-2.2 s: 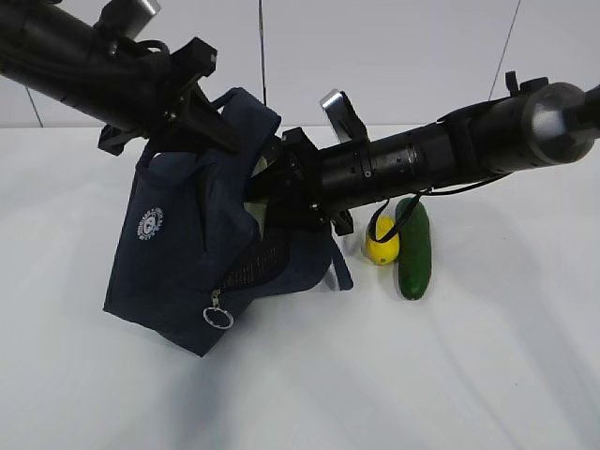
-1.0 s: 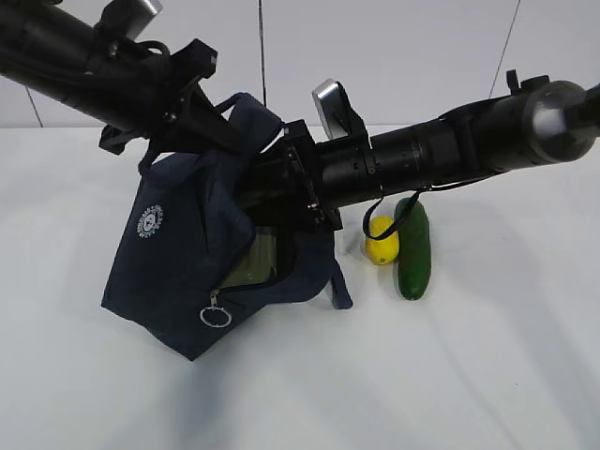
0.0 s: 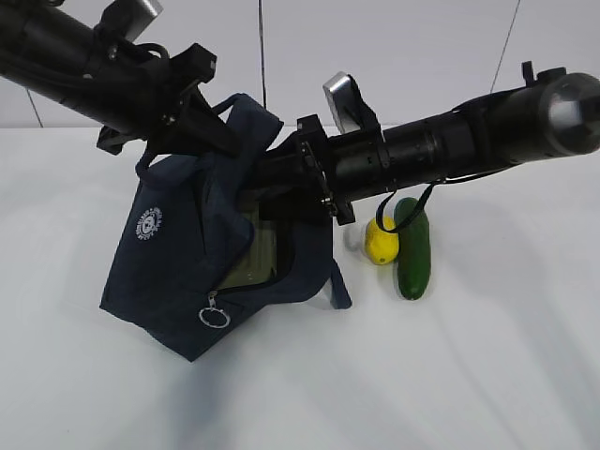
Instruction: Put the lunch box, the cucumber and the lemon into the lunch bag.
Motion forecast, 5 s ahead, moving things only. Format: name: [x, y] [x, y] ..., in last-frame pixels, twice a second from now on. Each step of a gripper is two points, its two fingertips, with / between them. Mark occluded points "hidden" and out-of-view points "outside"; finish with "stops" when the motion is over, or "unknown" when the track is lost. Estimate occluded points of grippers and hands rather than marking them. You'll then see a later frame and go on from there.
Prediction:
robot's right gripper: [235, 182]/[252, 210] [269, 169]/[293, 190] [342, 172]/[373, 185] [385, 192]/[421, 206] [394, 175]/[429, 187] [394, 192]/[433, 201] [393, 197]/[433, 207] [388, 209]/[428, 218] [390, 212]/[429, 219] [390, 214]/[429, 222] [393, 218]/[425, 224]

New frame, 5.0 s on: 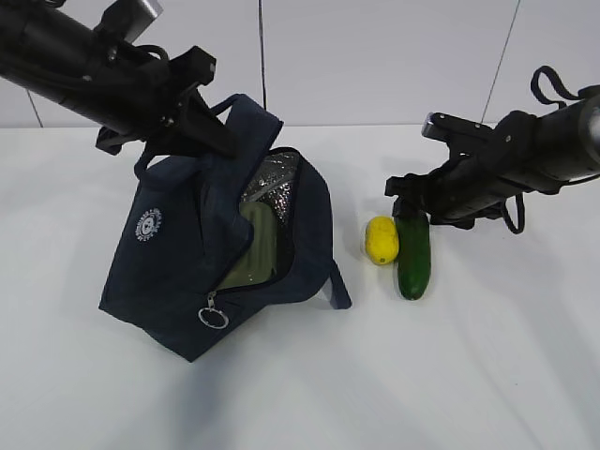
green cucumber: [412, 248] [411, 240] [409, 232] [408, 223] [389, 193] [346, 166] [301, 172] [267, 202] [249, 204] [240, 209] [242, 220]
yellow lemon: [382, 240] [369, 235] [356, 230] [344, 225] [338, 223] stops
robot's right gripper: [393, 218]/[426, 224] [396, 219]/[423, 224] [397, 188]/[424, 194] [402, 173]/[427, 178] [391, 159]/[415, 167] [345, 92]/[366, 108] [309, 123]/[326, 141] [264, 156]/[281, 173] [245, 161]/[261, 179] [240, 170]/[258, 190] [241, 174]/[260, 193]

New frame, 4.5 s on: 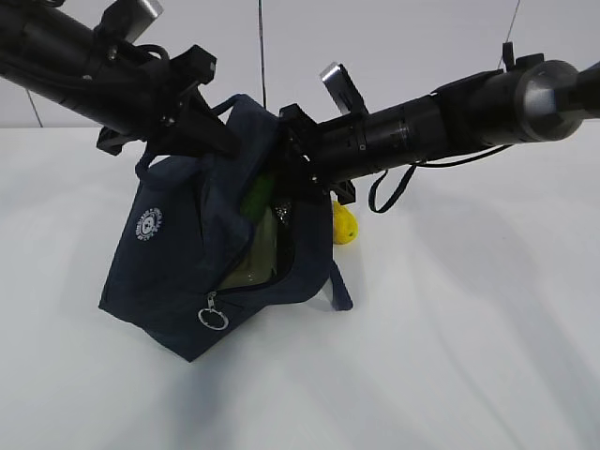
navy lunch bag: [217, 233] [217, 233] [217, 233] [219, 232] [219, 232] [212, 233] [198, 229] [186, 226] [177, 226] [170, 226] [170, 226]
olive green lunch box: [241, 246] [241, 247] [241, 247] [242, 247] [243, 247] [237, 247] [221, 244] [205, 240] [193, 239] [185, 240] [185, 240]
green cucumber: [240, 209] [242, 219] [244, 230] [242, 225] [239, 216] [232, 217] [205, 209] [184, 203] hidden hidden hidden
robot's left gripper: [240, 154]/[240, 153] [240, 153]/[240, 153] [239, 153]/[240, 152] [240, 152]/[240, 152] [244, 147]/[244, 147] [223, 155]/[223, 155] [167, 149]/[167, 148] [154, 154]/[154, 154] [123, 155]/[123, 155] stops
robot's right gripper: [240, 170]/[258, 190] [241, 174]/[259, 192] [235, 178]/[263, 199] [244, 171]/[270, 189] [261, 164]/[286, 175] [308, 162]/[331, 174] [335, 182]/[358, 184] [351, 180]/[377, 171] [336, 191]/[361, 175] [328, 211]/[353, 194] [321, 212]/[347, 195]

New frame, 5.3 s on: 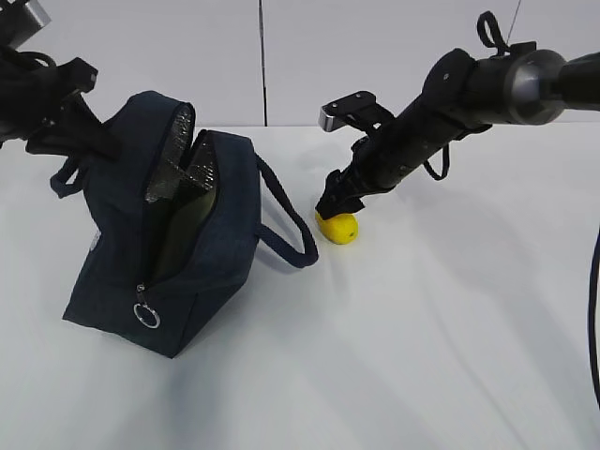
yellow lemon: [337, 222] [337, 222] [337, 222] [336, 222] [336, 223] [335, 224] [322, 163] [255, 107] [223, 133] [197, 173] hidden
robot's left gripper: [120, 156]/[120, 155] [120, 155]/[120, 155] [119, 154]/[119, 154] [119, 153]/[119, 153] [119, 153]/[119, 153] [119, 153]/[119, 153] [119, 156]/[120, 156] [126, 151]/[126, 151] [132, 146]/[132, 146] stops
robot's right gripper: [320, 218]/[346, 200] [317, 222]/[343, 205] [317, 229]/[342, 212] [320, 228]/[340, 215] [320, 228]/[337, 217] [320, 231]/[335, 222] [309, 170]/[326, 163] [240, 96]/[257, 107] [203, 126]/[221, 136] [175, 160]/[194, 165] [167, 160]/[193, 167]

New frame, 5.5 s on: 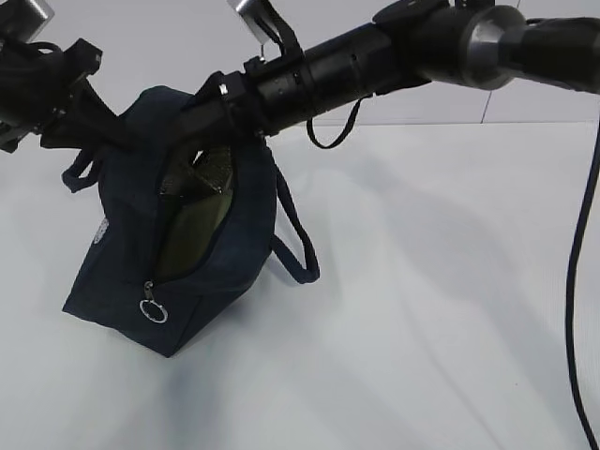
navy lunch bag: [176, 224] [176, 224] [176, 224] [176, 224] [175, 224] [175, 224] [175, 224] [175, 224] [175, 224] [173, 225] [192, 224]
olive green lunch box: [194, 237] [194, 237] [194, 237] [194, 237] [194, 237] [194, 237] [194, 237] [194, 237] [194, 237] [193, 236] [209, 234]
robot's right gripper: [165, 134]/[187, 142] [261, 128]/[285, 121] [319, 107]/[351, 108] [332, 201]/[363, 202] [271, 205]/[298, 220] [268, 181]/[284, 192] [263, 177]/[283, 191] [251, 180]/[274, 194] [247, 207]/[264, 219] [250, 210]/[251, 210] [251, 199]/[252, 200]

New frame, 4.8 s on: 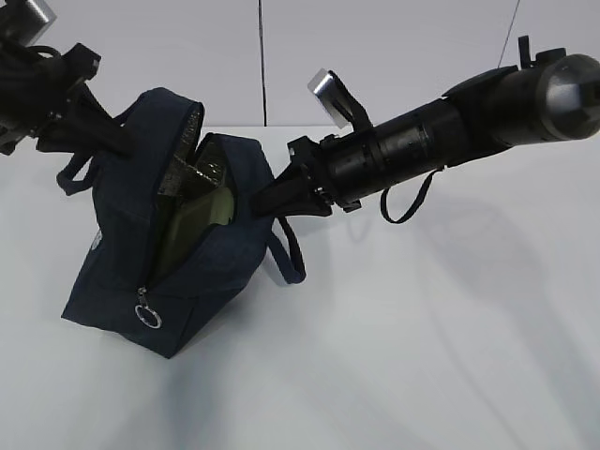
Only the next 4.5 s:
navy lunch bag: [172, 225] [213, 223] [253, 222] [273, 219] [278, 219] [296, 219] [325, 214] [345, 223] [345, 218] [346, 217]
olive green lunch box: [192, 235] [227, 232] [261, 228] [282, 227] [292, 227] [310, 224] [332, 220] [347, 225] stops
robot's left gripper: [133, 154]/[133, 153] [161, 160]/[162, 159] [236, 165]/[237, 164] [242, 146]/[243, 146] [265, 147]/[265, 146] [276, 159]/[277, 159] [301, 157]/[301, 157] [311, 176]/[311, 176] [307, 168]/[307, 168] [306, 175]/[306, 175]
robot's right gripper: [250, 209]/[250, 209] [262, 187]/[263, 187] [308, 163]/[309, 163] [328, 176]/[329, 176] [343, 189]/[344, 189] [362, 183]/[363, 182] [378, 166]/[379, 166] [389, 164]/[390, 164] [389, 153]/[390, 153] [386, 159]/[387, 159]

